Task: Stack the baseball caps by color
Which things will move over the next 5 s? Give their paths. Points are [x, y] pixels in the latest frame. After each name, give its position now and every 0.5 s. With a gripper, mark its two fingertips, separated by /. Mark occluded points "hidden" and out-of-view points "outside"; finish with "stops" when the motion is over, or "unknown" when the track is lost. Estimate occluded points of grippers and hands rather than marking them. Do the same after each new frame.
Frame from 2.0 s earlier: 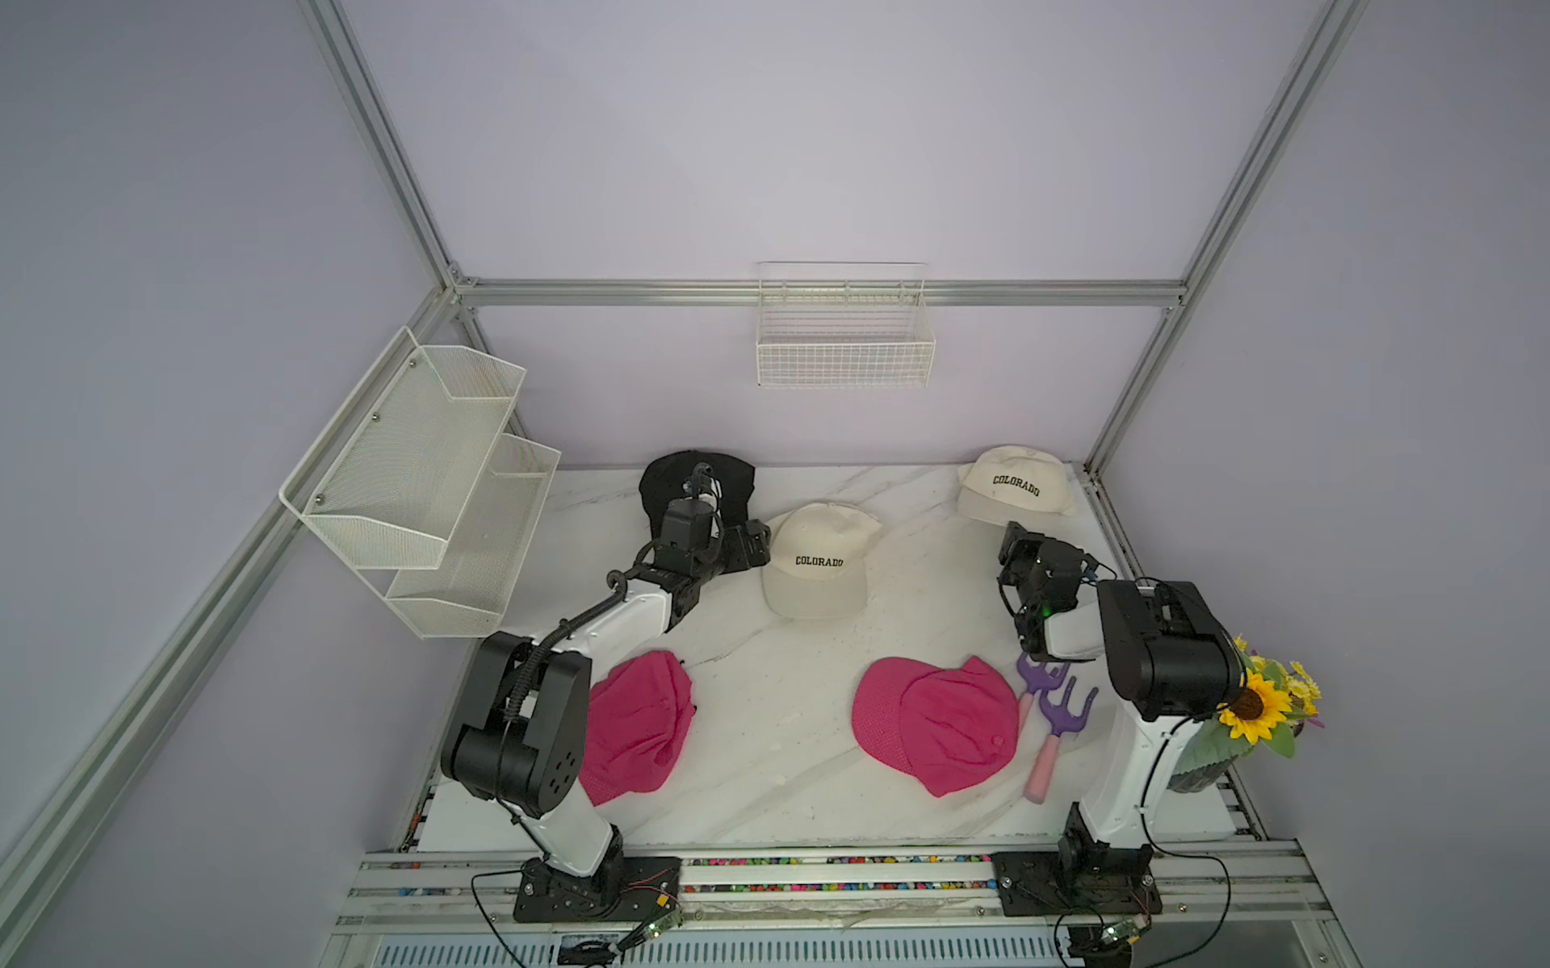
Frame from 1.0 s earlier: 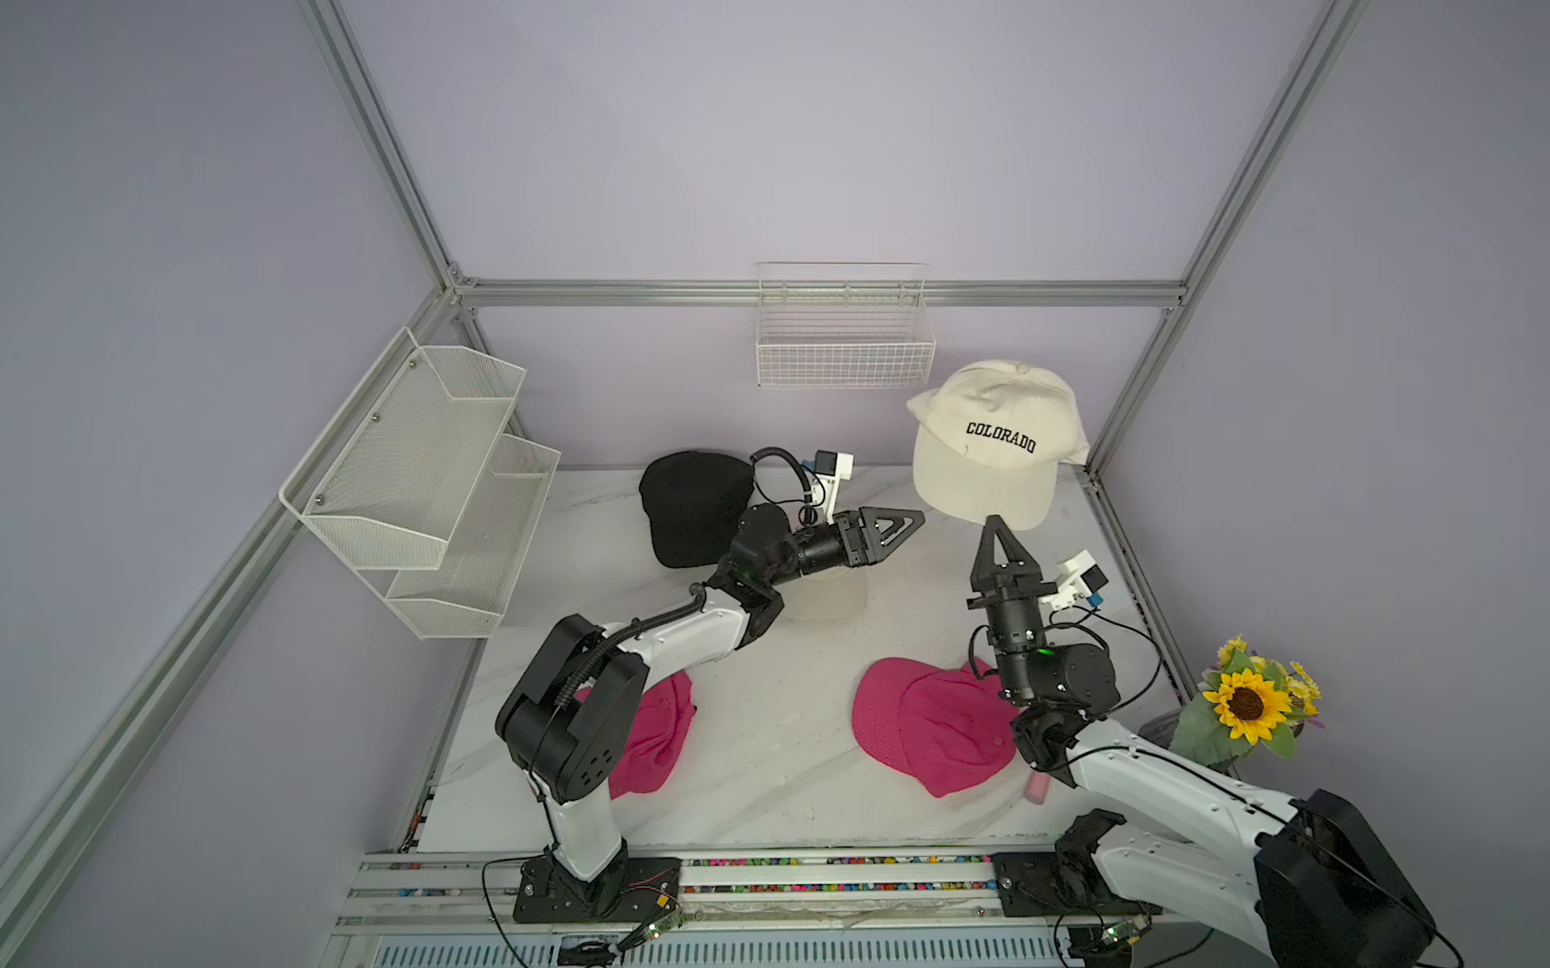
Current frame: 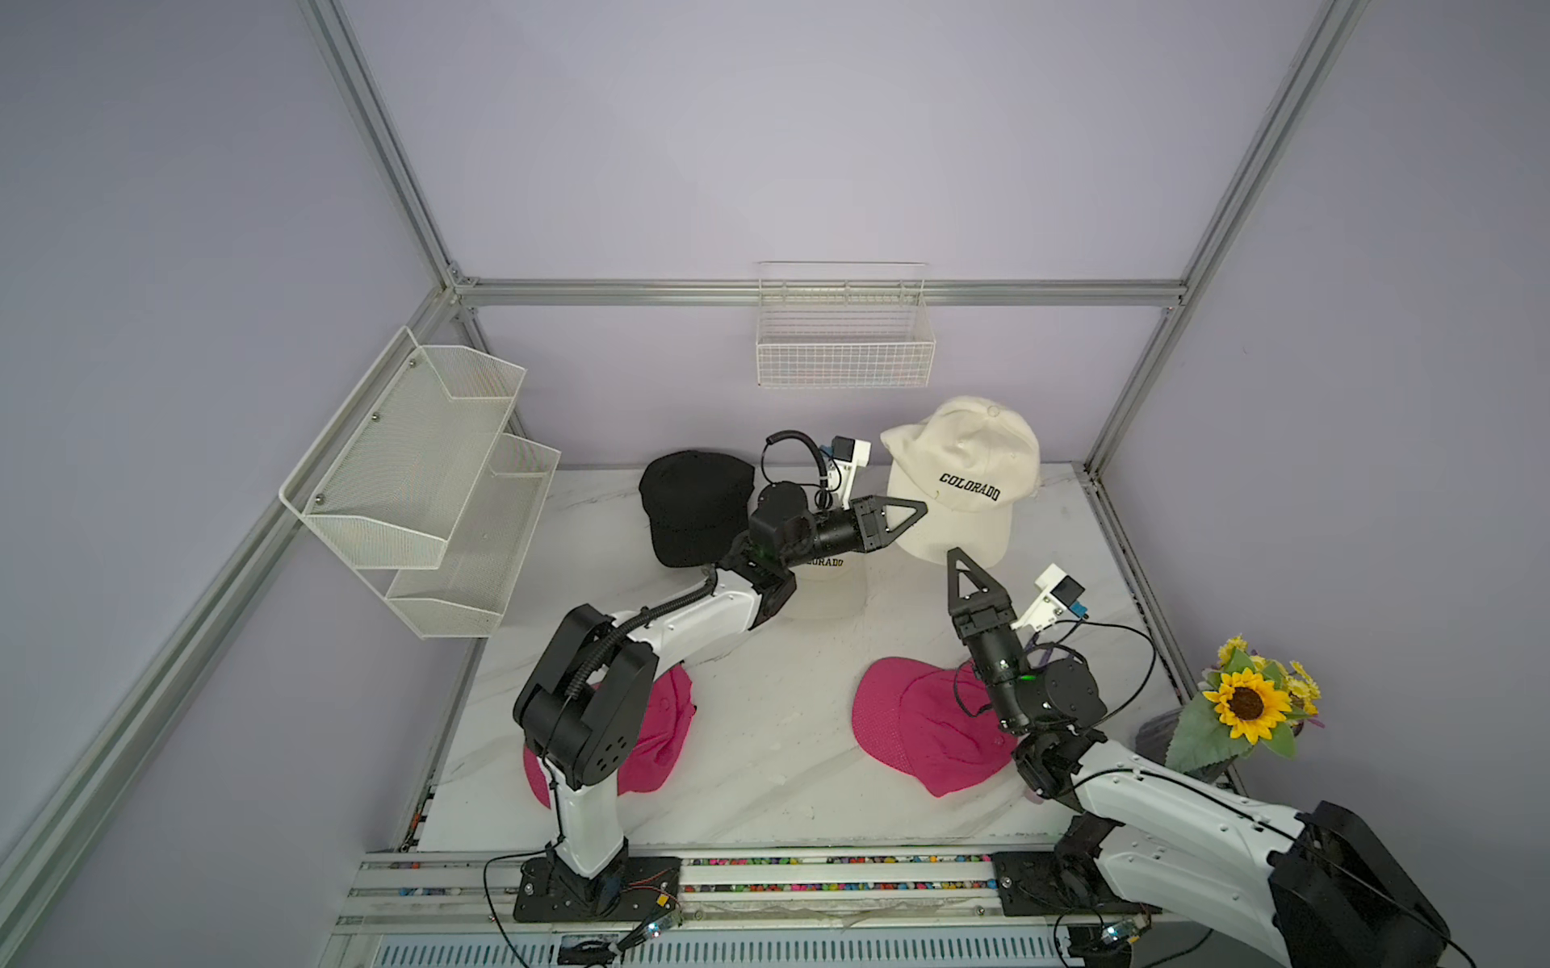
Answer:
cream Colorado baseball cap: [961, 479] [923, 484] [893, 512] [883, 530] [890, 535] [887, 535] [886, 531] [853, 518] [847, 540] [841, 570] [832, 588]
robot's left gripper: [923, 509]/[924, 509] [883, 519]/[885, 520] [839, 548]/[840, 550] [817, 553]/[818, 555] [824, 551]/[825, 553] [827, 550]/[828, 552] [816, 540]/[817, 542] [797, 520]/[802, 528] [761, 520]/[793, 568] [754, 488]/[783, 552] [750, 492]/[769, 562]
robot's right gripper: [956, 549]/[958, 562] [968, 520]/[1004, 527] [956, 505]/[1005, 475] [944, 536]/[984, 484] [931, 578]/[952, 516] [929, 574]/[932, 553] [936, 572]/[936, 567] [915, 543]/[916, 538] [885, 506]/[887, 502] [836, 545]/[838, 540] [816, 589]/[816, 584]

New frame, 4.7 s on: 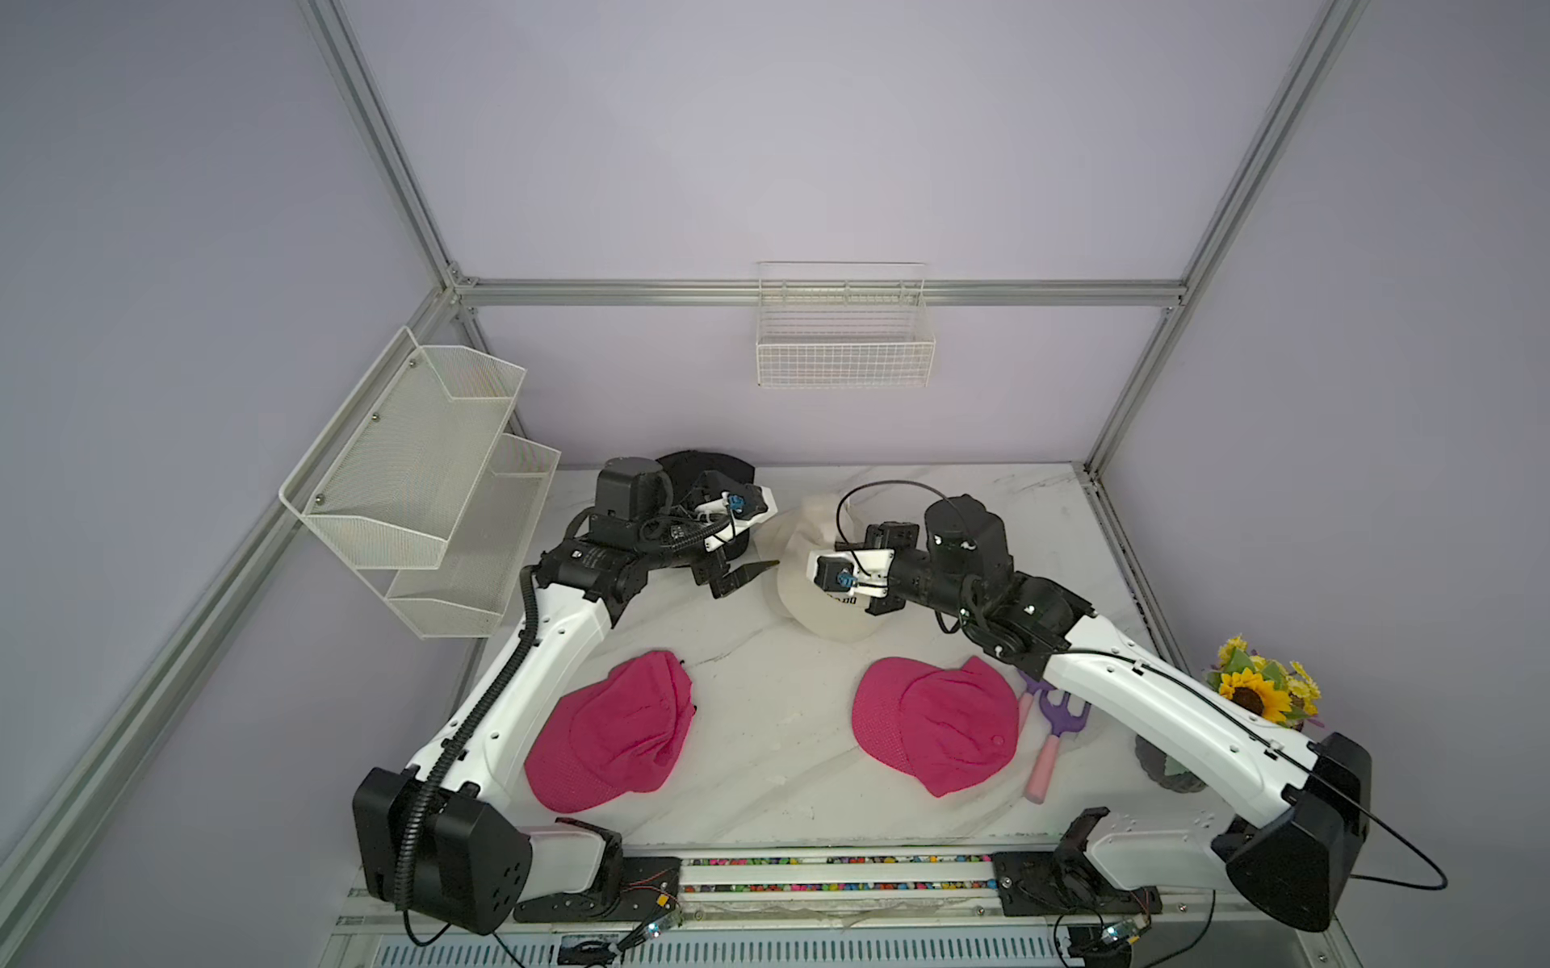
robot's left gripper: [753, 493]/[776, 561] [762, 513]/[774, 580] [762, 528]/[799, 566] [784, 547]/[802, 554] [800, 548]/[802, 549] [801, 554]/[803, 556] [802, 562]/[803, 562] [763, 531]/[763, 532] [729, 497]/[747, 494] [661, 535]/[708, 519] [645, 565]/[694, 542]
robot's right gripper: [828, 551]/[829, 545] [848, 595]/[848, 590] [851, 591]/[851, 587] [847, 591]/[848, 587] [848, 589]/[848, 585] [850, 585]/[851, 581] [850, 585]/[851, 581] [858, 570]/[859, 565] [832, 544]/[833, 539] [840, 531]/[841, 527] [827, 528]/[827, 523]

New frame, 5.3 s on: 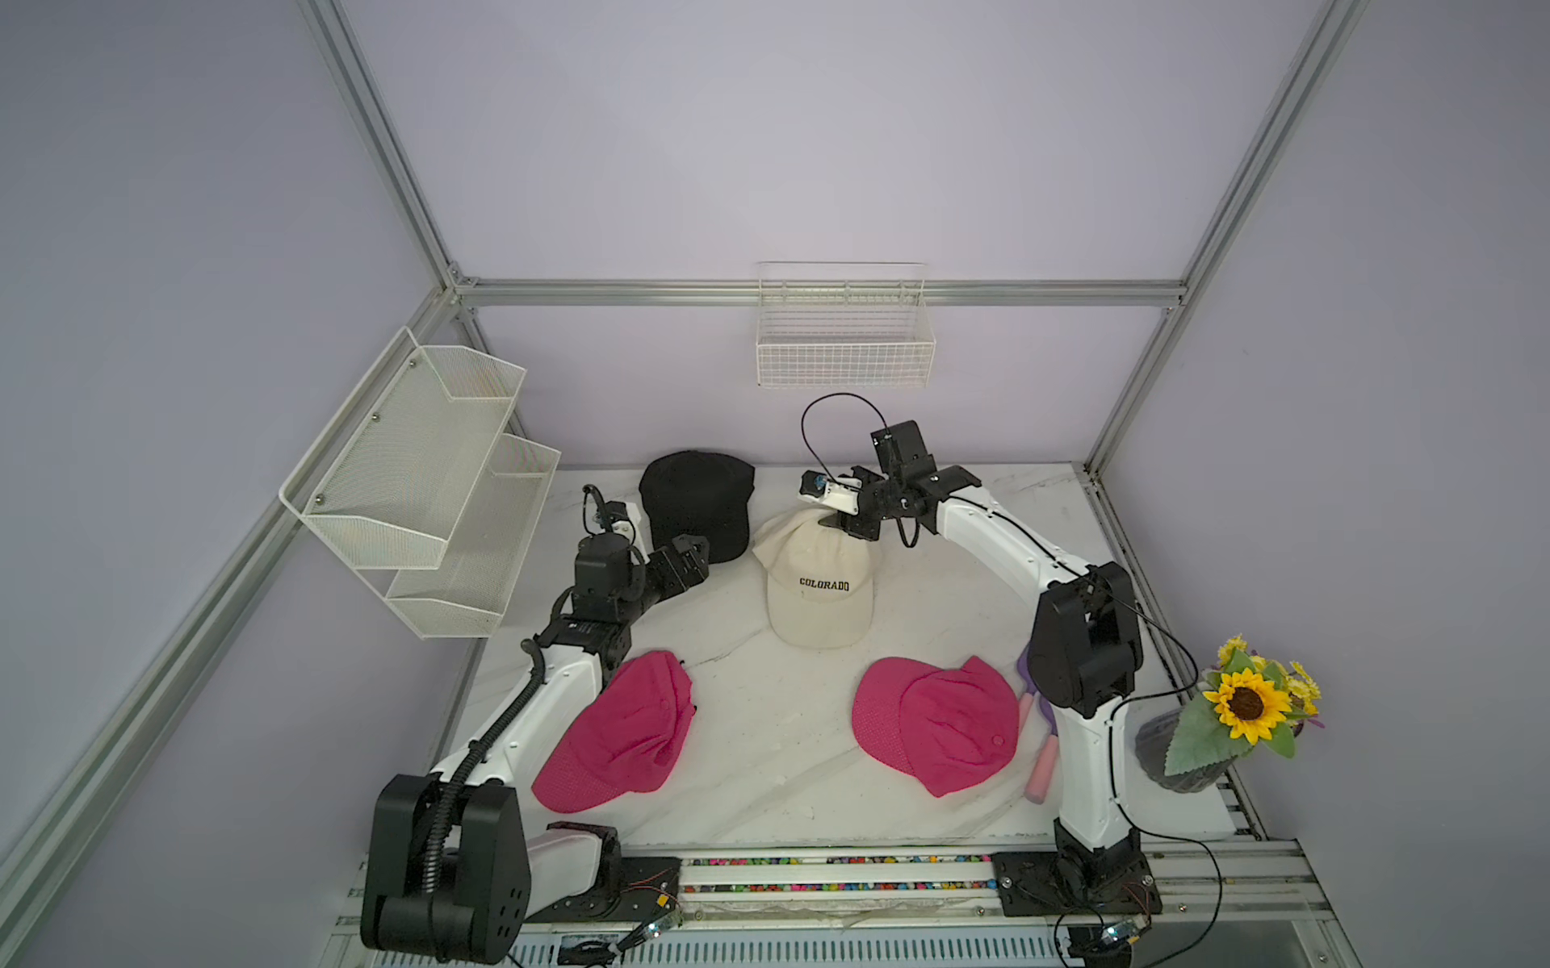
cream Colorado baseball cap: [819, 581] [820, 582] [821, 583] [821, 583] [821, 583] [821, 583] [820, 571] [819, 558] [820, 536] [816, 544] [814, 548]
robot's left gripper: [657, 563]/[706, 543] [678, 553]/[731, 541] [766, 526]/[822, 542] [777, 509]/[828, 534] [780, 519]/[828, 544] [779, 522]/[827, 546] [782, 526]/[831, 547] [787, 515]/[837, 535] [763, 465]/[817, 478] [790, 470]/[839, 481] [808, 500]/[853, 506]
robot's right gripper: [821, 523]/[825, 498] [836, 528]/[871, 474] [814, 664]/[838, 610] [825, 674]/[845, 620] [823, 685]/[827, 637] [824, 664]/[824, 627] [829, 646]/[829, 632] [836, 620]/[836, 618] [841, 581]/[841, 579] [830, 595]/[830, 593] [830, 596]/[830, 594]

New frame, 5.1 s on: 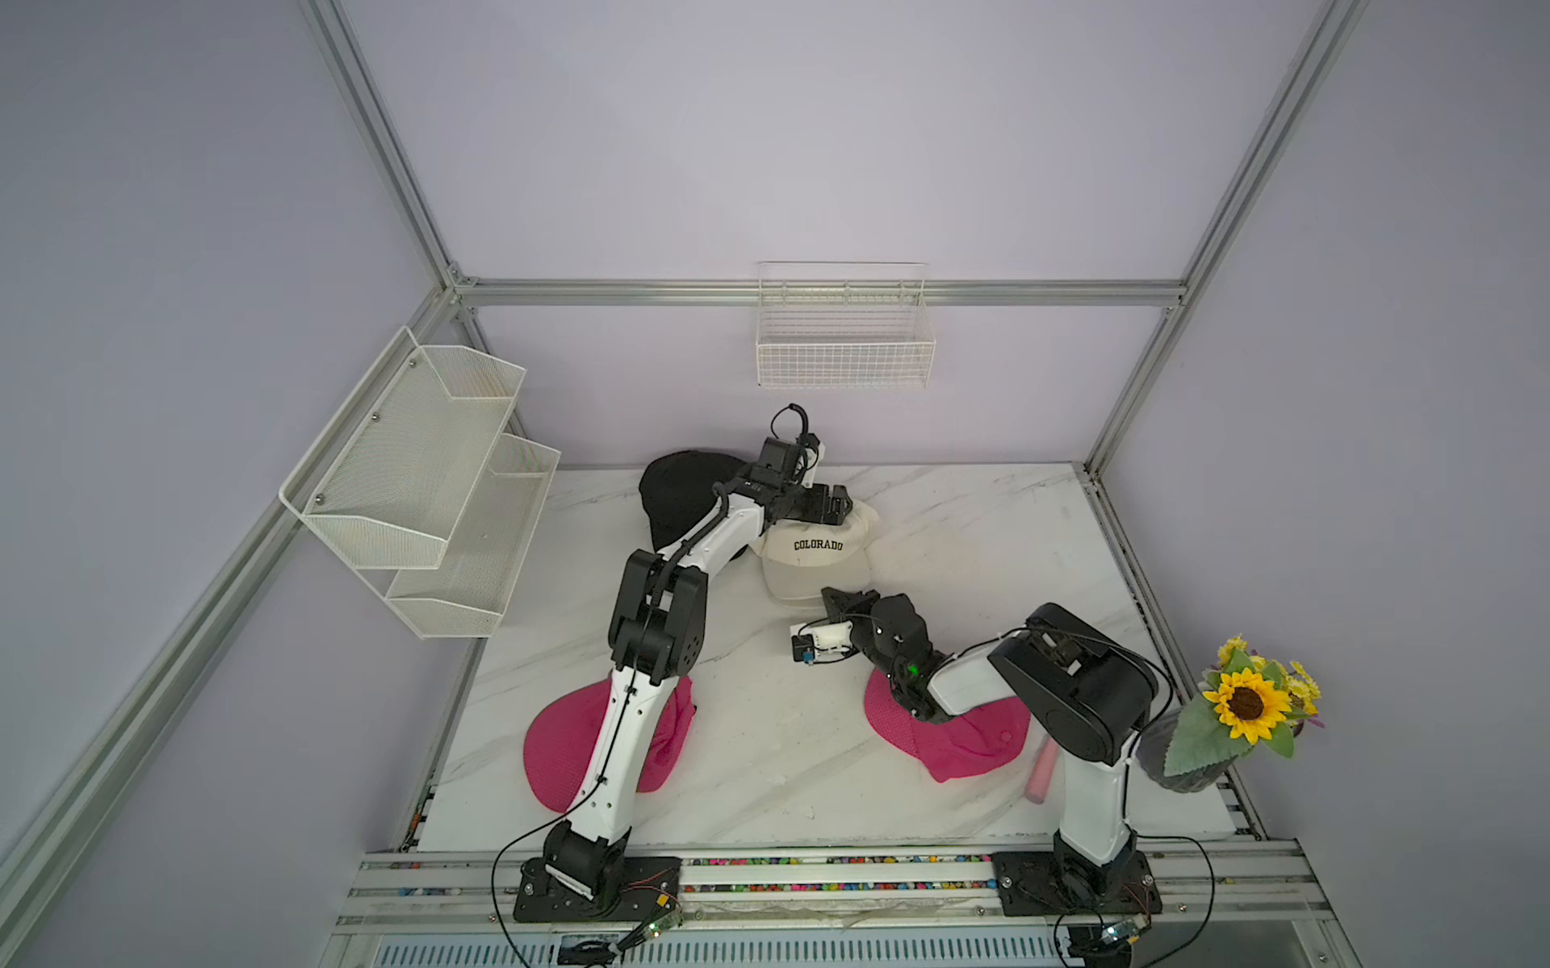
cream Colorado baseball cap: [814, 547] [811, 549] [819, 542] [822, 525] [825, 507] stops
cream Colorado baseball cap: [819, 557] [816, 554] [821, 547] [823, 530] [825, 512] stops
robot's left gripper: [809, 500]/[853, 505] [810, 505]/[853, 510] [817, 494]/[859, 495] [778, 440]/[833, 444] [684, 547]/[744, 543] [689, 580]/[746, 569] [756, 618]/[810, 617] [788, 645]/[840, 646] [815, 650]/[865, 652] [825, 654]/[874, 657] [831, 668]/[878, 669]
robot's right gripper: [826, 593]/[826, 591] [821, 604]/[820, 601] [831, 594]/[831, 591] [832, 583]/[832, 580] [831, 547]/[832, 545] [830, 559]/[848, 507] [872, 528]/[922, 525] [929, 575]/[974, 597] [952, 635]/[993, 676] [958, 680]/[976, 738] [943, 695]/[961, 741]

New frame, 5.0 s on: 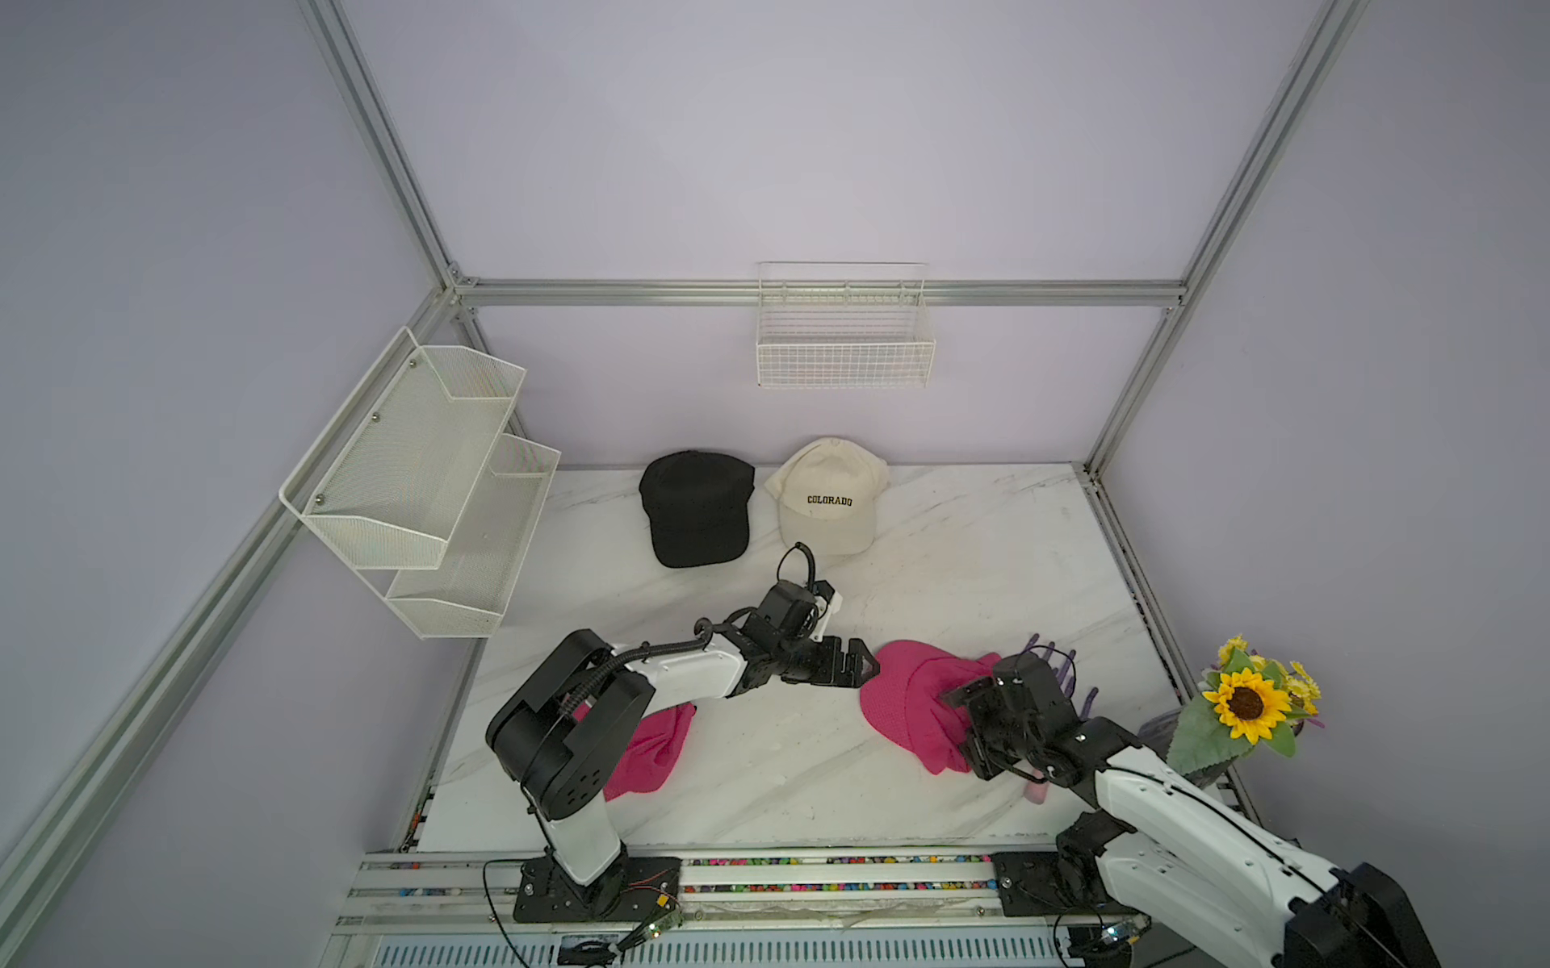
pink baseball cap: [937, 704] [915, 652] [957, 586] [922, 535] [890, 551] [866, 571] [858, 569] [859, 569] stops
robot's left gripper: [831, 668]/[878, 669] [806, 671]/[853, 666] [794, 642]/[836, 635] [794, 599]/[813, 582] [811, 585]/[824, 568] [812, 575]/[813, 574] [807, 571]/[807, 571] [808, 570]/[808, 569] [814, 574]/[815, 574] [817, 574]/[817, 573] [802, 582]/[802, 582]
robot's right gripper: [946, 696]/[964, 746] [927, 664]/[928, 666] [945, 573]/[947, 573] [929, 518]/[931, 517] [903, 547]/[904, 546] [894, 563]/[909, 553] [941, 545]/[969, 548] [931, 578]/[945, 577] [925, 571]/[933, 568] [946, 562]/[947, 561] [950, 567]/[951, 565]

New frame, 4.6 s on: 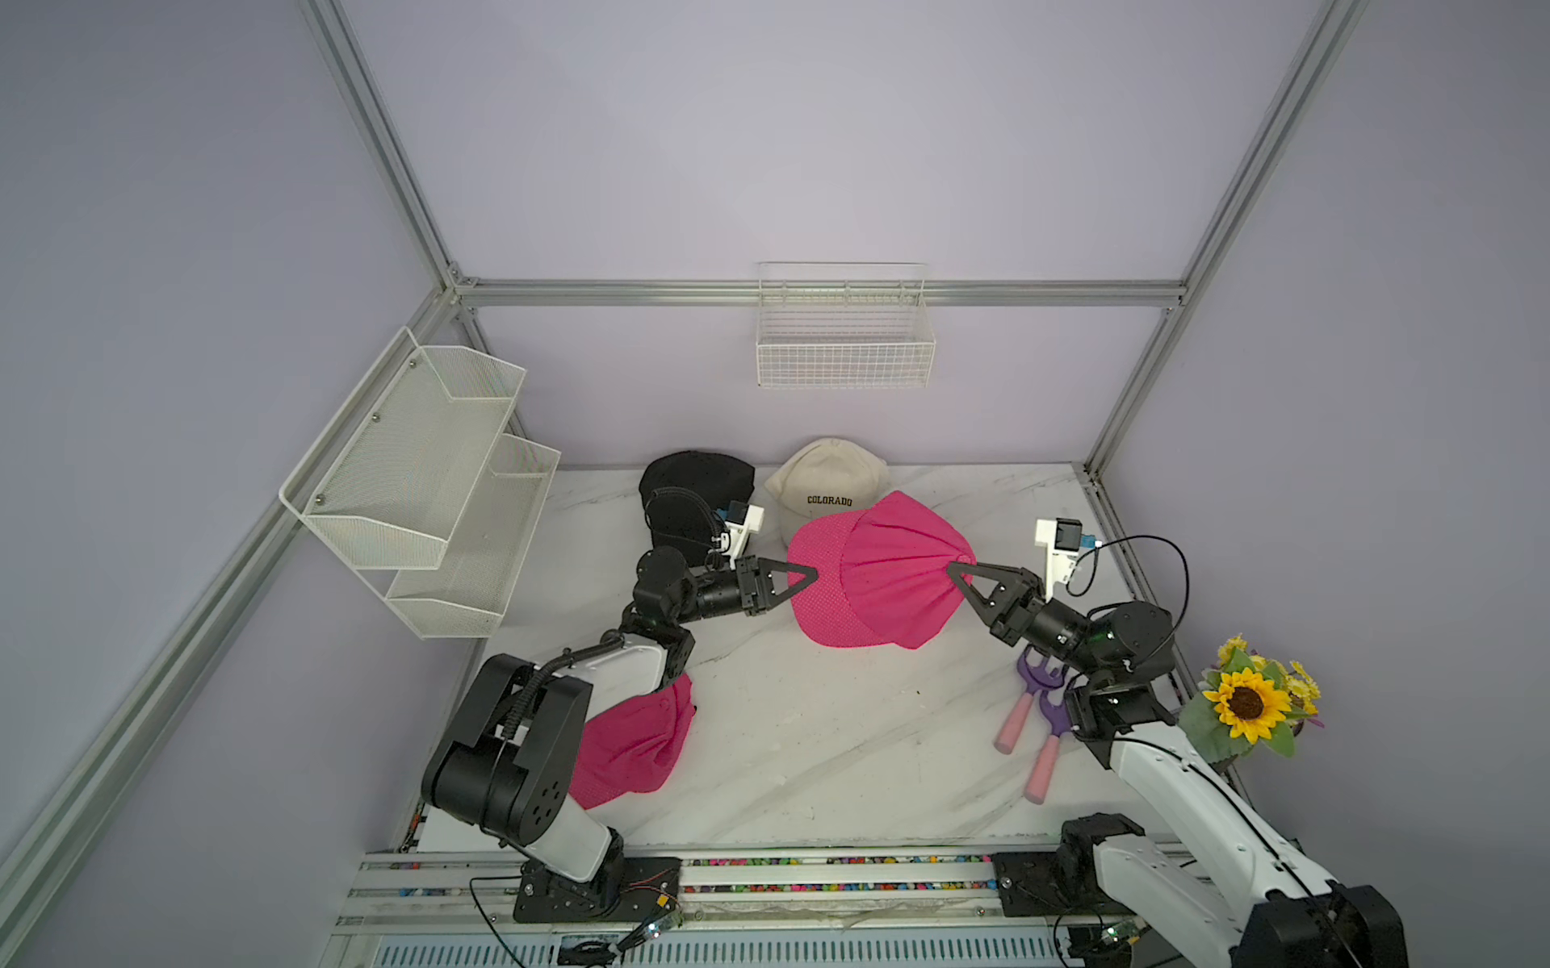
pink baseball cap: [879, 571] [867, 576] [882, 553] [877, 556] [842, 597] [814, 624] [814, 600] stops
robot's left gripper: [813, 575]/[814, 575] [799, 583]/[800, 582] [731, 606]/[758, 584] [648, 601]/[699, 576] [595, 627]/[652, 593] [592, 644]/[649, 610] [604, 664]/[661, 631] [616, 683]/[675, 653] [645, 705]/[694, 693] [650, 708]/[682, 703] [648, 719]/[680, 716]
robot's right gripper: [953, 564]/[954, 562] [944, 564]/[945, 563] [896, 496]/[900, 495] [896, 505]/[900, 500] [838, 583]/[840, 577] [813, 577]/[813, 572] [808, 559]/[805, 542] [832, 546]/[845, 487] [853, 497]/[906, 489] [885, 493]/[929, 495] [882, 496]/[922, 499]

